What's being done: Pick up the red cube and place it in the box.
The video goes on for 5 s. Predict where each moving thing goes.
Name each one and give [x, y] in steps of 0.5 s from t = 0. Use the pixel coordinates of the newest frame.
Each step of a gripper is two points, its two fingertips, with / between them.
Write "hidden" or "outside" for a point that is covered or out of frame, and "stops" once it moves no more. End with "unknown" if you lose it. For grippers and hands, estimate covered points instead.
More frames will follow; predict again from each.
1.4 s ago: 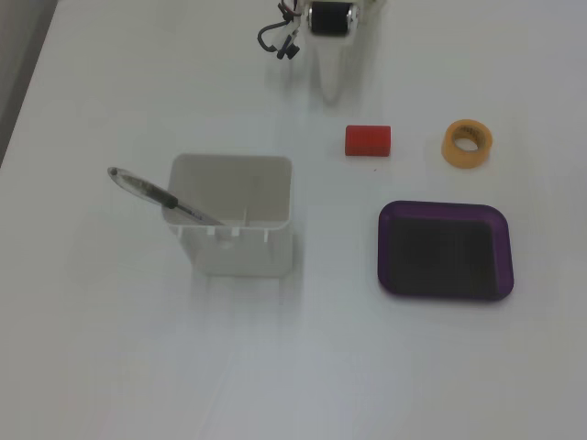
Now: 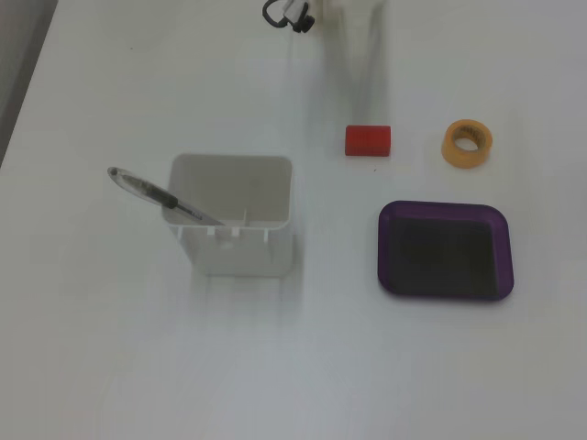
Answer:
red cube: [368, 141] [368, 141] [368, 141] [368, 141] [368, 141] [368, 141] [372, 127] [425, 129] [425, 227] [443, 240] [459, 250]
gripper: [352, 74]/[354, 78] [355, 112]/[362, 139] [352, 120]/[357, 148] [374, 124]/[382, 152] [375, 130]/[383, 157] [358, 132]/[362, 156] [369, 129]/[372, 135] [414, 143]/[419, 147] [418, 227]/[423, 231] [441, 248]/[446, 253] [442, 226]/[454, 239]

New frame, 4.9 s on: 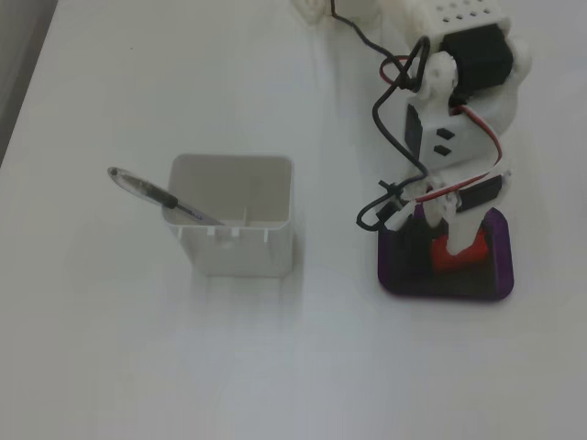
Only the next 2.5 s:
gripper: [440, 234]/[452, 247] [452, 168]/[472, 182] [368, 79]/[379, 93] [328, 73]/[333, 86] [314, 75]/[317, 86] [321, 86]/[317, 96]

